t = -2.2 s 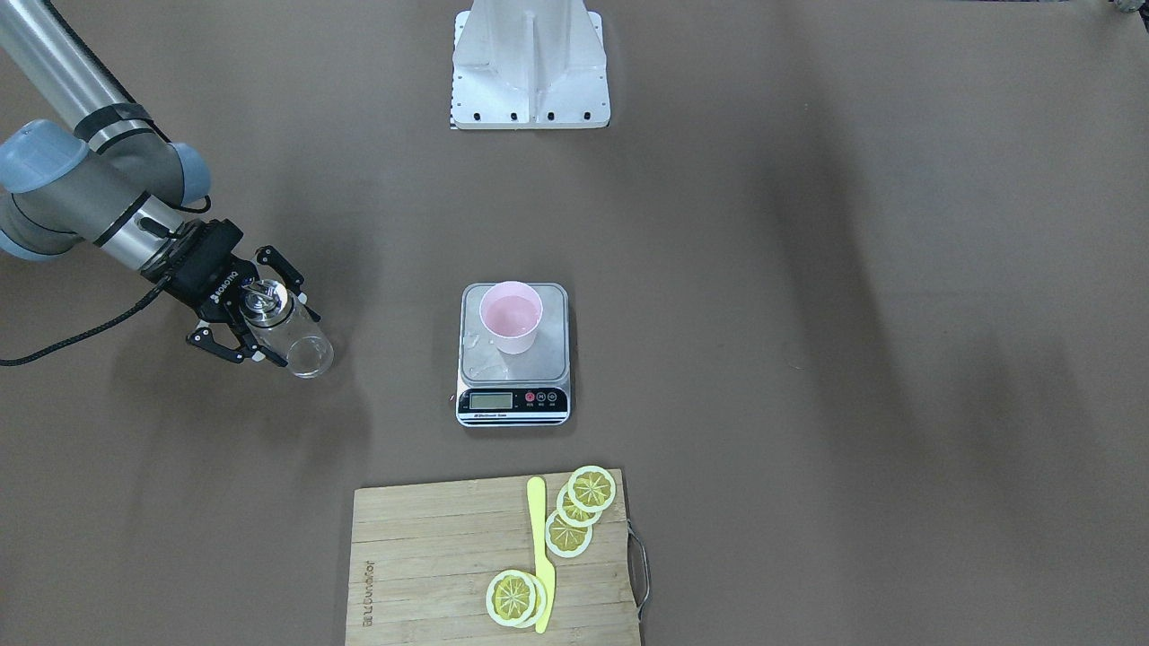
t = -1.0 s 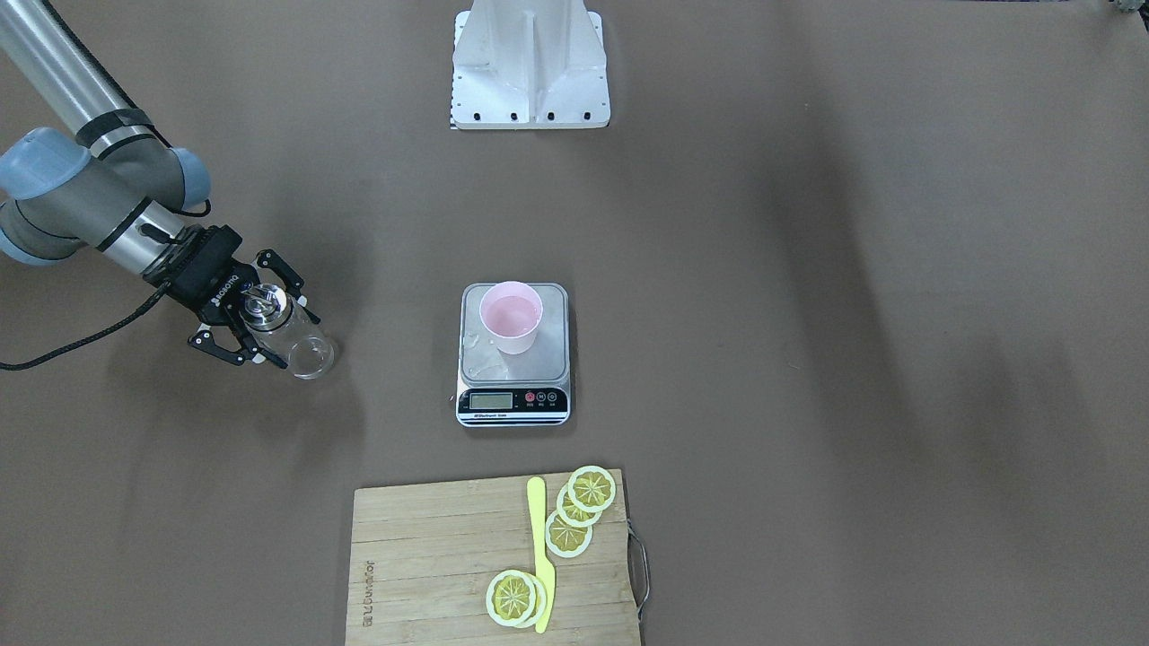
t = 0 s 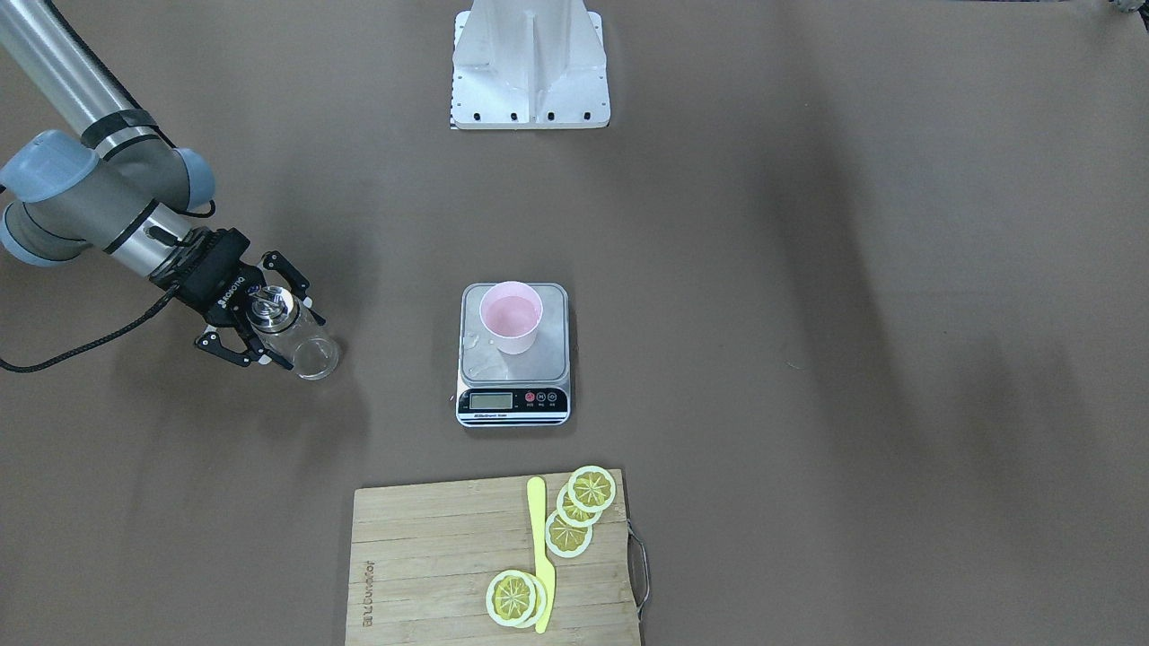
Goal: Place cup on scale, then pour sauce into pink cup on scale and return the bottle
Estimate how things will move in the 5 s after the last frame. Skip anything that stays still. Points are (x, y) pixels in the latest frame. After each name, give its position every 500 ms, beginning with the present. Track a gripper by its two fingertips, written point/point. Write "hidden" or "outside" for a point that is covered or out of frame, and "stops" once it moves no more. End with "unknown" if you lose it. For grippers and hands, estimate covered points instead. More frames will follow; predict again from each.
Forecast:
robot's right gripper: (321, 328)/(293, 366) (323, 316)/(282, 371) (312, 312)/(271, 367) (266, 281)/(222, 334) (170, 290)/(110, 338) (4, 333)/outside outside outside outside outside outside

